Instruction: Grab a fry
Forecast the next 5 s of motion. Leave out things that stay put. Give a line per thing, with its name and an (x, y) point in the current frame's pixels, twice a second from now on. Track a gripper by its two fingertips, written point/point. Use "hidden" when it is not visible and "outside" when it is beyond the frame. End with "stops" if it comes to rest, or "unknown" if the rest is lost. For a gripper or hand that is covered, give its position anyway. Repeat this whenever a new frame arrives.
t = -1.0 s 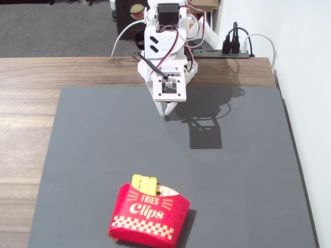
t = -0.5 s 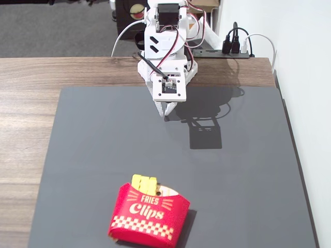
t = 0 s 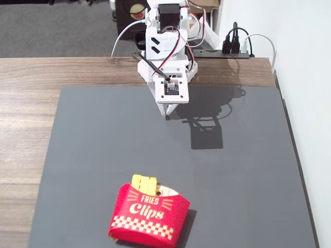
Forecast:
gripper: (165, 114)/(165, 114) (160, 105)/(160, 105) (148, 104)/(148, 104) (140, 117)/(140, 117) (146, 147)/(147, 148) (150, 164)/(166, 165) (148, 174)/(174, 176) (148, 182)/(173, 184) (148, 189)/(173, 191) (154, 188)/(179, 190) (154, 187)/(177, 189)

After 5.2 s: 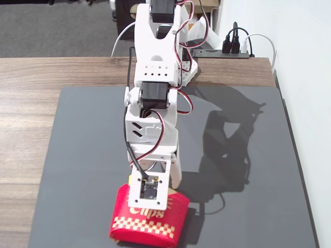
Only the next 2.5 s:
yellow crinkle fry clip: (150, 203) (149, 202) (148, 186) (145, 165) (138, 121) (143, 113)
gripper: (152, 187)/(170, 189) (151, 188)/(155, 188) (150, 170)/(155, 171) (147, 137)/(152, 137) (140, 104)/(144, 105) (142, 95)/(147, 95)

